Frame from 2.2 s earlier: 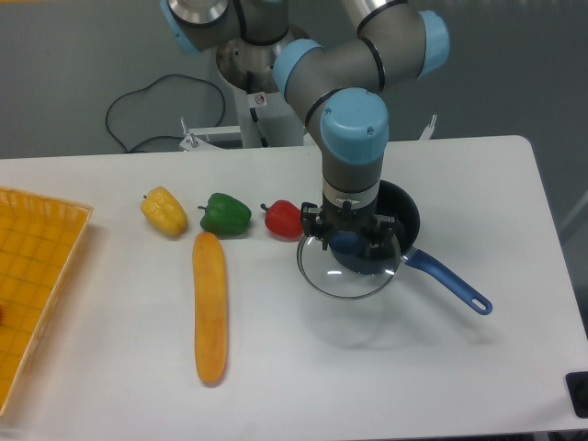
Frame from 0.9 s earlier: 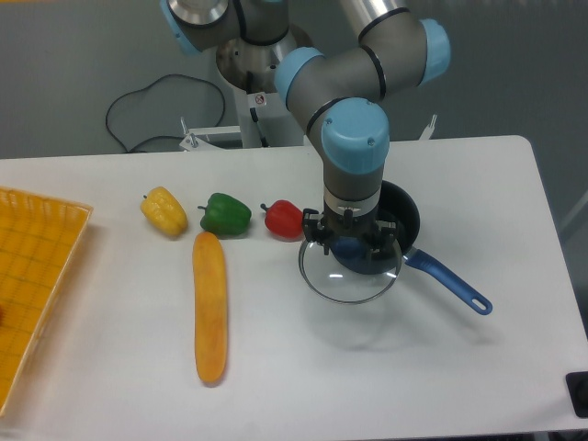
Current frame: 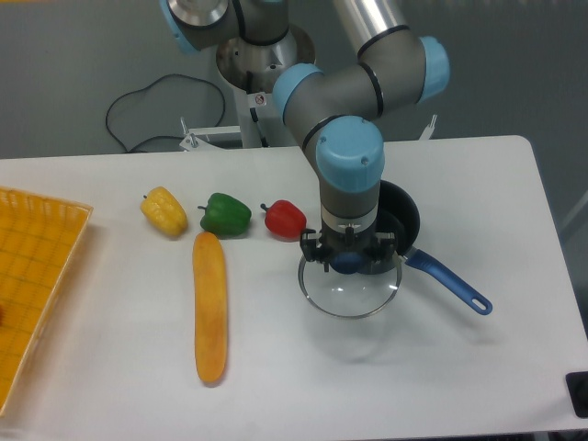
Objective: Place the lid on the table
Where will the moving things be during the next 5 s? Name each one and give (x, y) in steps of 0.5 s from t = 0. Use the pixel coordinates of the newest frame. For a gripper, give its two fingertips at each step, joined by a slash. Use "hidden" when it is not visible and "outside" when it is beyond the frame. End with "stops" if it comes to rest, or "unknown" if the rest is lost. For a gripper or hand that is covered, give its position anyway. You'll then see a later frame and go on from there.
glass lid with blue knob: (350, 276) (334, 295) (321, 304) (314, 306) (311, 306) (306, 306) (302, 307) (300, 308) (298, 309) stops
gripper: (366, 266)/(330, 265) (351, 285)/(315, 287) (338, 295)/(303, 298) (329, 298)/(295, 301) (328, 298)/(294, 301) (322, 300)/(289, 303) (318, 301)/(285, 303) (317, 302)/(284, 304) (315, 303)/(282, 304) stops

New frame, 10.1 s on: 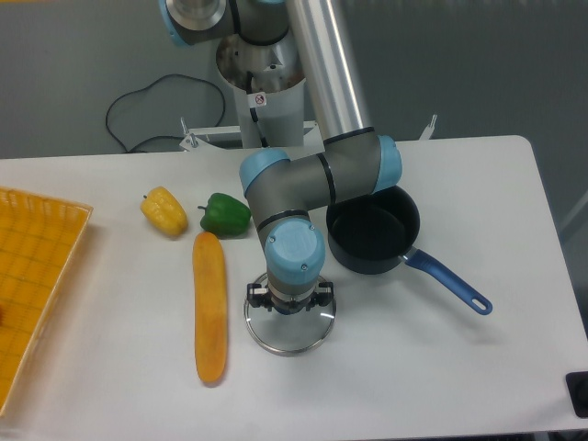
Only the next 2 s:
gripper: (307, 306)/(272, 307) (306, 306)/(271, 307) (315, 305)/(267, 306) (324, 311)/(272, 312) (342, 306)/(288, 293)

